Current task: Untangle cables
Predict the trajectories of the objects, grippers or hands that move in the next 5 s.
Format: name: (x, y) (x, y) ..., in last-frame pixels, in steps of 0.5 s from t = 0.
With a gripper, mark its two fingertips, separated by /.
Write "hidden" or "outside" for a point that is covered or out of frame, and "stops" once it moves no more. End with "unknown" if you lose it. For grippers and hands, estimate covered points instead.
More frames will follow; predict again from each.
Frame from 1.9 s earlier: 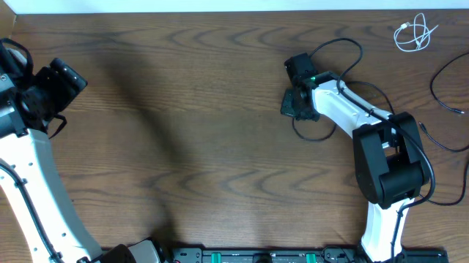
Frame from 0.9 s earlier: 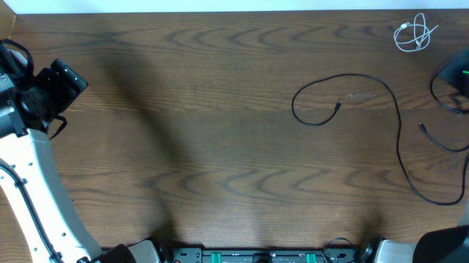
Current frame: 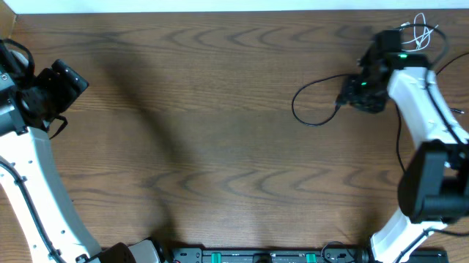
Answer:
long black cable: (394, 121) (394, 121) (394, 121) (395, 121) (405, 122) (429, 124) (439, 126) (440, 128) stops
robot's right gripper: (340, 99)/(357, 105) (331, 105)/(343, 109) (328, 110)/(338, 114) (336, 112)/(336, 112) (365, 98)/(365, 98) outside outside outside outside (445, 38)/outside (380, 39)/(421, 43)

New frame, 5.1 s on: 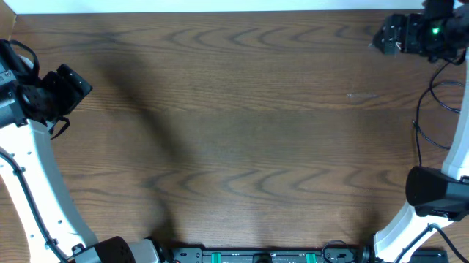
robot's right gripper: (374, 41)/(416, 44) (368, 51)/(415, 49) (365, 68)/(413, 63) (367, 70)/(415, 65) (390, 34)/(450, 23) (376, 68)/(434, 53) (357, 121)/(408, 109) (347, 142)/(392, 132) (339, 151)/(379, 142) stops

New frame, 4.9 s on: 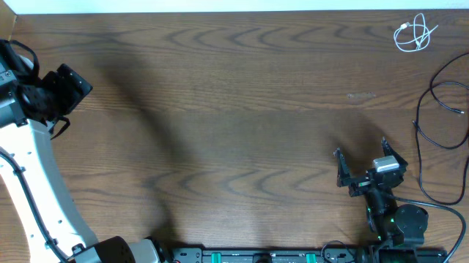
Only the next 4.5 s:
robot's left gripper: (54, 115)/(83, 84) (53, 113)/(85, 83) (87, 107)/(123, 87) (115, 133)/(149, 122) (121, 147)/(154, 137) (125, 151)/(158, 142) stops

